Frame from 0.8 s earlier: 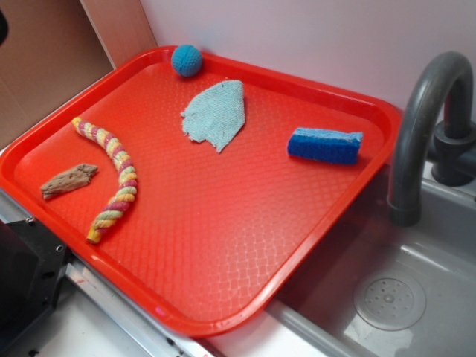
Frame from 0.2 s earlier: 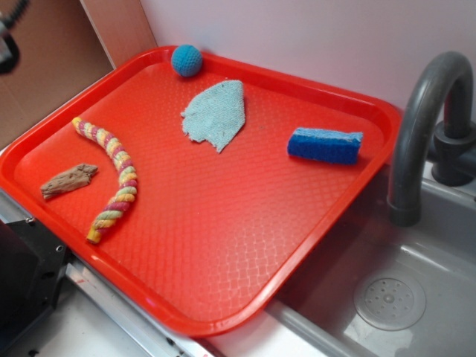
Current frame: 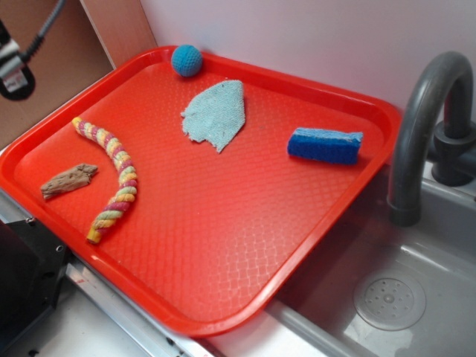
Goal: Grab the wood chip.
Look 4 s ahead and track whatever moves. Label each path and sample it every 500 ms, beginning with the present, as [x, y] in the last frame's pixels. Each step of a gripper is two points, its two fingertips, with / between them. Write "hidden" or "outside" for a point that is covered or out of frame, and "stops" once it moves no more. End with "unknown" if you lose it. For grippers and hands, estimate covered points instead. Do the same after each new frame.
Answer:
brown wood chip: [69, 181] [69, 181] [69, 181] [69, 181] [69, 181] [67, 177] [65, 173] [71, 104] [74, 62]
robot's right gripper: outside/[27, 76] [33, 95]/[47, 121] [43, 115]/[57, 145] [62, 136]/[75, 168] [72, 153]/[82, 185] [76, 161]/[82, 186] [75, 169]/[78, 185] [84, 102]/[94, 114] [91, 15]/[106, 23]

